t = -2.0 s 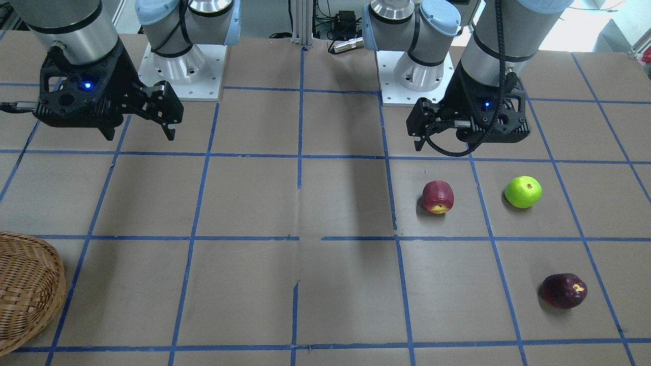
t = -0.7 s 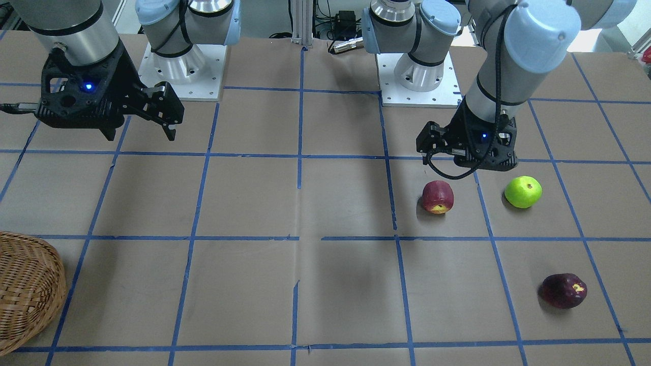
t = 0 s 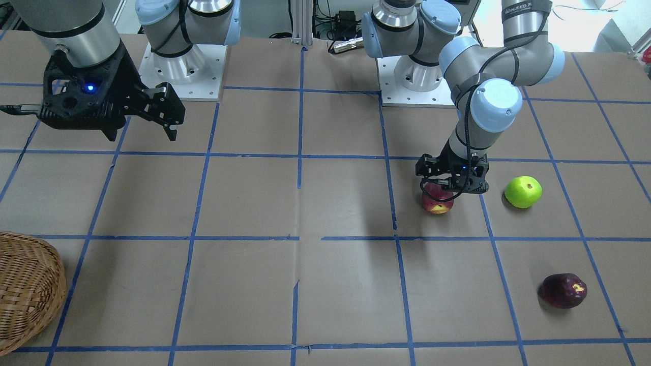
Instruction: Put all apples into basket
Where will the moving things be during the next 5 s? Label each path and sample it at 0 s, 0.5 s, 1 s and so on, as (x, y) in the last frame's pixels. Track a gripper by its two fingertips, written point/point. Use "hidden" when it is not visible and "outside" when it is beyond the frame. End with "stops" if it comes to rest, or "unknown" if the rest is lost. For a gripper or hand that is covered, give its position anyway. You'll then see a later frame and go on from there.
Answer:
red apple: (437, 197) (437, 197) (435, 198) (408, 207) (382, 217) (345, 228) (303, 241) stops
robot's left gripper: (459, 182)/(424, 180) (456, 191)/(422, 188) (455, 198)/(423, 195) (457, 201)/(429, 199) (417, 211)/(388, 212) (343, 234)/(313, 236) (320, 233)/(287, 234) (345, 211)/(307, 214) (447, 199)/(406, 199) (531, 177)/(492, 173) (552, 182)/(517, 177)
robot's right gripper: (175, 138)/(121, 138) (175, 138)/(121, 139) (176, 139)/(122, 139) (176, 139)/(122, 139) (174, 139)/(121, 139) (172, 139)/(118, 139) (172, 140)/(118, 139) (174, 142)/(120, 142) (212, 182)/(161, 184) (308, 231)/(266, 234) (323, 235)/(285, 239)

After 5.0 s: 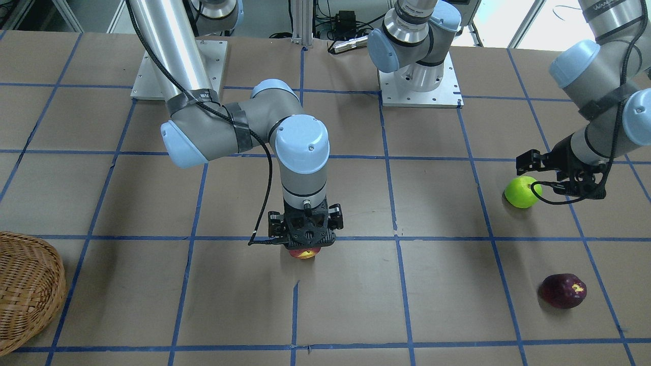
red apple: (303, 241) (263, 242) (224, 242) (195, 243) hidden hidden hidden hidden hidden hidden hidden
green apple: (523, 191) (523, 191) (523, 191) (514, 195) (485, 207) (456, 219) (379, 225) (317, 227) (309, 228) (301, 230) (297, 231)
robot's left gripper: (551, 182)/(516, 178) (539, 192)/(507, 187) (541, 193)/(508, 188) (537, 194)/(509, 190) (529, 200)/(498, 197) (464, 217)/(433, 221) (363, 223)/(331, 226) (319, 220)/(288, 221) (317, 223)/(281, 225) (362, 224)/(324, 228) (481, 239)/(438, 241)
robot's right gripper: (322, 235)/(285, 239) (319, 238)/(284, 242) (295, 242)/(263, 244) (147, 242)/(106, 241) outside outside outside outside (15, 263)/outside (111, 249)/(61, 259) (243, 226)/(199, 232)

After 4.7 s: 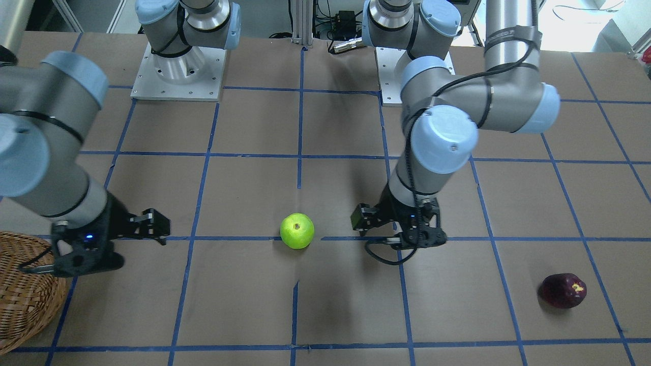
green apple: (297, 231) (297, 231) (297, 231) (295, 231) (193, 241) (91, 251) (20, 258) hidden hidden hidden hidden
dark purple apple: (563, 291) (563, 291) (563, 291) (563, 291) (563, 291) (563, 291) (539, 284) (460, 263) (382, 241) (339, 233) (319, 235)
robot's left gripper: (410, 229)/(370, 232) (551, 248)/(506, 250) (599, 277)/(554, 273) (593, 285)/(552, 276) (589, 291)/(549, 283) (582, 293)/(545, 286) (575, 279)/(542, 273) (509, 237)/(477, 236) (390, 227)/(357, 230) (326, 234)/(296, 238) (320, 227)/(283, 231)
robot's right gripper: (177, 238)/(131, 246) (293, 225)/(252, 229) (317, 227)/(281, 230) (313, 235)/(280, 237) (268, 243)/(233, 243) (107, 254)/(64, 258) (2, 259)/outside outside outside (5, 268)/outside (69, 257)/(20, 262)

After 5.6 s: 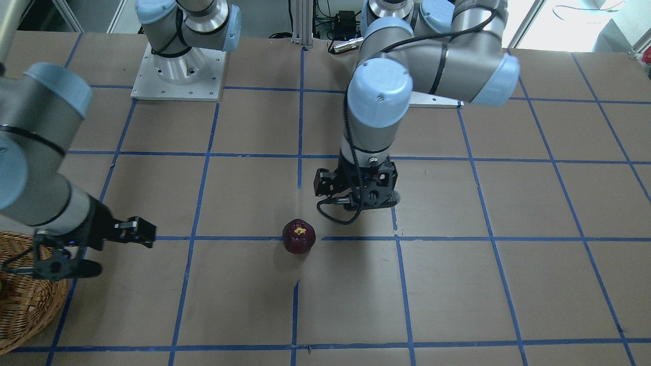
dark purple apple: (298, 236) (298, 236) (298, 236) hidden hidden (81, 258) (58, 263) (17, 273) (9, 276) (17, 276) (18, 276)
robot's left gripper: (385, 183)/(344, 187) (439, 131)/(395, 130) (452, 138)/(405, 136) stops
robot's right gripper: (180, 243)/(135, 244) (292, 230)/(250, 226) (324, 234)/(287, 229) (320, 239)/(284, 234) (306, 247)/(276, 242) (190, 259)/(154, 256) (51, 257)/(9, 260) (27, 274)/outside (22, 276)/outside (105, 244)/(51, 247) (234, 163)/(183, 167)

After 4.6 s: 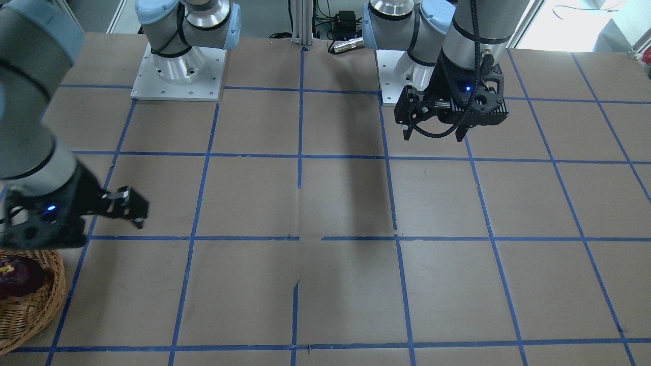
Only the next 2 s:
robot's right gripper: (139, 226)/(86, 229) (237, 157)/(186, 162) (209, 154)/(158, 155) (179, 151)/(128, 148) (180, 150)/(130, 147)

